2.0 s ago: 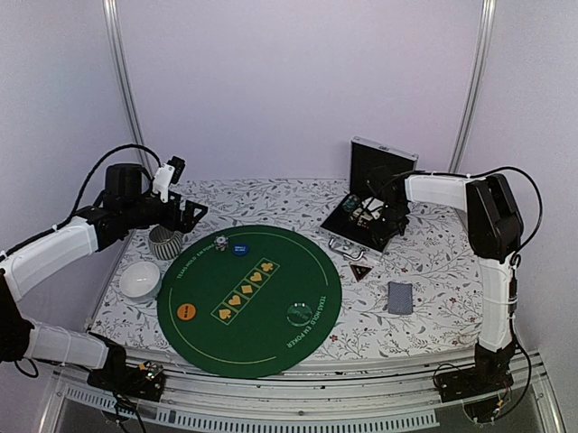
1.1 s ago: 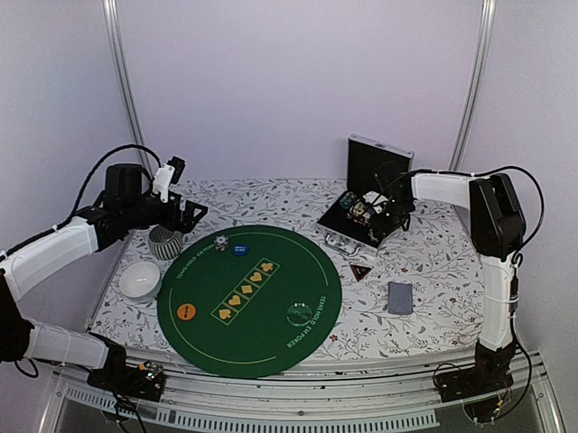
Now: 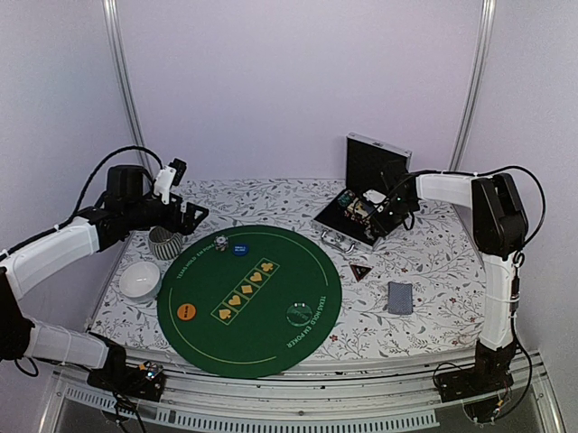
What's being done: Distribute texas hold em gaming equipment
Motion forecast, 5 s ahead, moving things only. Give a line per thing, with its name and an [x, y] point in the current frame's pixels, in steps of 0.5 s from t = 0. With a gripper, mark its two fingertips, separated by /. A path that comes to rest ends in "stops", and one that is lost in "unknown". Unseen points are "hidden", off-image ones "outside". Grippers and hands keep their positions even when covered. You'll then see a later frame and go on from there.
robot's right gripper: [372, 234]/[380, 227] [367, 234]/[376, 226] [366, 232]/[374, 225] [364, 231]/[377, 222] [359, 211]/[370, 203] [359, 226]/[371, 218] stops

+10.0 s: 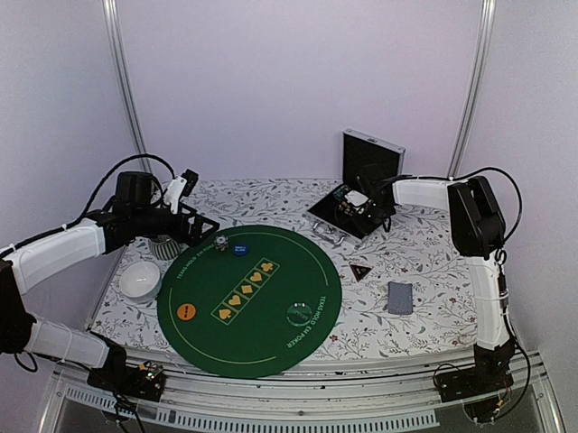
stack of poker chips: [347, 208] [349, 206] [318, 198] [259, 237] [257, 246] [256, 244] [253, 244] [247, 245] stops
robot's left gripper: [196, 213]/[218, 227] [198, 212]/[220, 228] [225, 207]/[242, 246] [240, 235]/[253, 280] [246, 243]/[257, 274] [248, 242]/[257, 267] [248, 245]/[255, 263] [245, 247]/[252, 266] [245, 248]/[252, 267] [245, 249]/[251, 268] [245, 248]/[253, 273]
robot's right gripper: [360, 230]/[367, 226] [358, 215]/[364, 211] [319, 196]/[325, 194] [250, 252]/[254, 251] [244, 256]/[247, 257] [240, 259]/[244, 259] [239, 259]/[242, 259] [236, 260]/[239, 261] stops

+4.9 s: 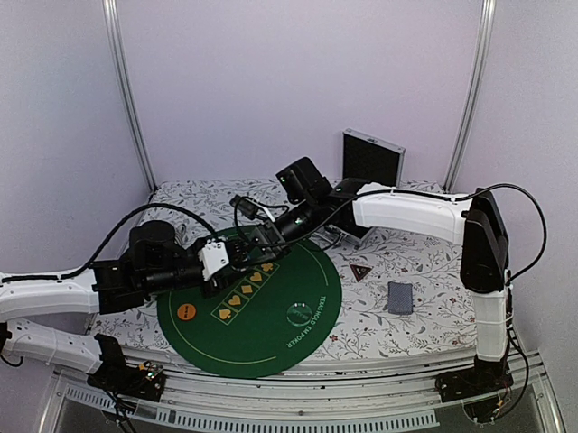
stack of poker chips: [247, 248] [254, 249] [257, 247] [260, 246] [262, 247] [263, 247] [261, 249] [241, 255] hidden hidden hidden
robot's left gripper: [245, 250]/[252, 272] [249, 239]/[258, 271] [251, 246]/[256, 278] [252, 243]/[257, 268] [251, 242]/[256, 266] [251, 246]/[255, 263] [252, 249]/[256, 267] [241, 249]/[246, 265] [197, 246]/[207, 254] [183, 263]/[193, 269] [178, 273]/[190, 275]
robot's right gripper: [237, 263]/[240, 264] [244, 263]/[249, 264] [246, 261]/[251, 261] [246, 261]/[250, 262] [245, 260]/[249, 261] [244, 259]/[249, 260] [246, 255]/[254, 256] [268, 236]/[285, 238] [302, 223]/[322, 225] [316, 234]/[335, 230] [327, 240]/[345, 234]

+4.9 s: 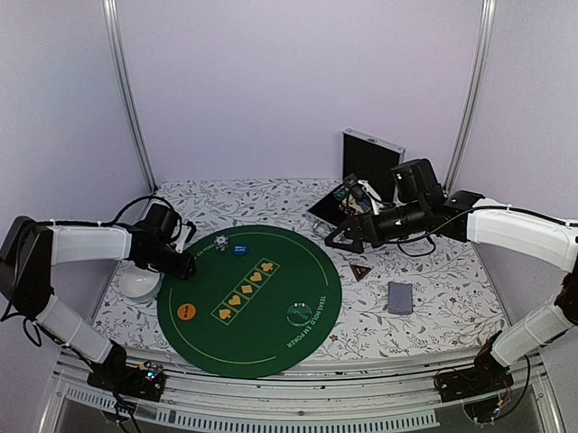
robot's left gripper: [182, 267]/[193, 271] [175, 286]/[188, 286] [178, 291]/[192, 291] [177, 291]/[192, 291] [176, 292]/[193, 292] [169, 294]/[199, 294] [168, 253]/[203, 254] [176, 214]/[211, 221] [179, 221]/[212, 230] [175, 219]/[208, 227] [169, 218]/[202, 224]
robot's right gripper: [326, 242]/[344, 236] [328, 240]/[347, 234] [322, 234]/[341, 229] [319, 228]/[338, 223] [319, 221]/[338, 217] [321, 215]/[340, 210] [337, 198]/[361, 192] [358, 162]/[388, 156] [384, 230]/[419, 229] [383, 292]/[418, 294] [381, 302]/[415, 302]

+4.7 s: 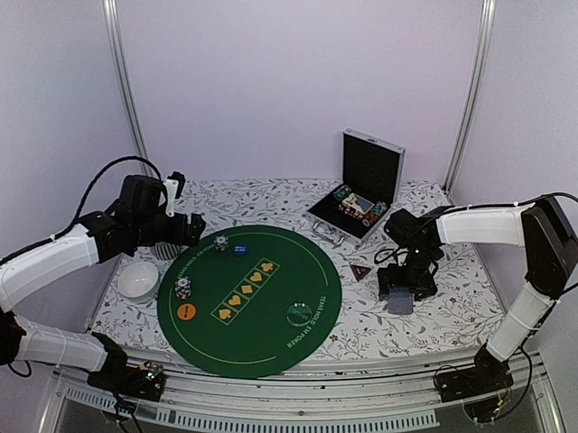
blue-backed card deck: [400, 298] [399, 299] [399, 300] [398, 301] [304, 268] [244, 258] [229, 261] [223, 262] [221, 243] [213, 230] [217, 235]
robot's left gripper: [170, 218]/[203, 225] [169, 218]/[202, 223] [169, 216]/[201, 221] [170, 215]/[201, 220] [199, 215]/[216, 219] [219, 245]/[225, 248] [224, 250]/[230, 251] [229, 255]/[230, 255] [211, 233]/[211, 235] [202, 222]/[203, 224] [201, 223]/[204, 230]
robot's right gripper: [381, 298]/[416, 298] [383, 303]/[415, 303] [383, 305]/[409, 303] [384, 305]/[406, 302] [301, 278]/[320, 266] [246, 277]/[258, 258] [233, 281]/[241, 260] [234, 278]/[242, 254] [243, 238]/[260, 204] [220, 238]/[225, 226] [224, 231]/[225, 229]

